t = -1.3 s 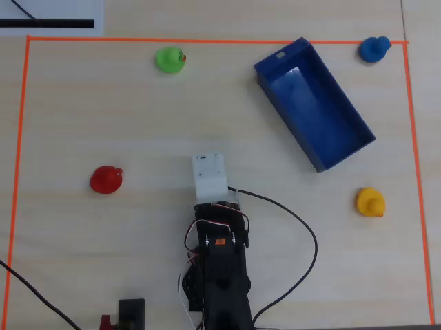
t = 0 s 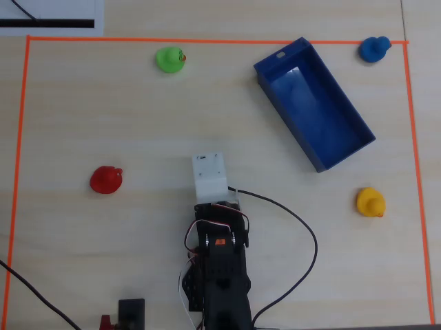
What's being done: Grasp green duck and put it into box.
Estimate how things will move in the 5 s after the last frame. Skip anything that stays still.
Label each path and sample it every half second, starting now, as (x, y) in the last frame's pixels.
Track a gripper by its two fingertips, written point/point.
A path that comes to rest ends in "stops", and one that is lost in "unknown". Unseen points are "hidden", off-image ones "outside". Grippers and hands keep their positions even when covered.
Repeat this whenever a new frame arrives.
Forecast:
green rubber duck: (170, 60) (170, 60) (170, 60) (170, 60) (170, 60) (170, 60) (170, 60) (170, 60) (170, 60) (172, 59) (197, 55)
gripper: (216, 204)/(214, 204) (216, 204)/(214, 204) (216, 204)/(211, 204) (212, 186)/(212, 186) (196, 136)/(196, 136) (182, 73)/(168, 76) (178, 41)/(162, 44) (195, 45)/(165, 49) (186, 45)/(157, 50) (185, 45)/(167, 48) (186, 45)/(177, 46)

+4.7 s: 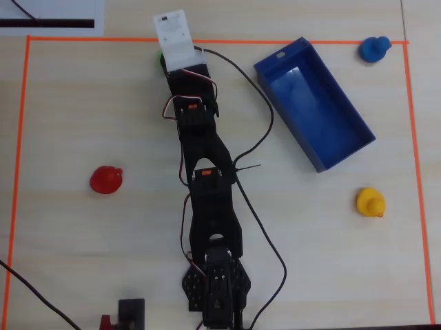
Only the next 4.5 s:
green rubber duck: (173, 59) (213, 52) (253, 45) (300, 54) (341, 107) (331, 120) hidden hidden (332, 135) (332, 135)
gripper: (185, 45)/(169, 47) (186, 45)/(181, 46) (212, 32)/(206, 32) (327, 48)/(321, 45) (355, 110)/(351, 106) (346, 120)/(332, 110) (330, 123)/(327, 121) (227, 177)/(227, 177) (213, 202)/(213, 202) (213, 203)/(213, 203)

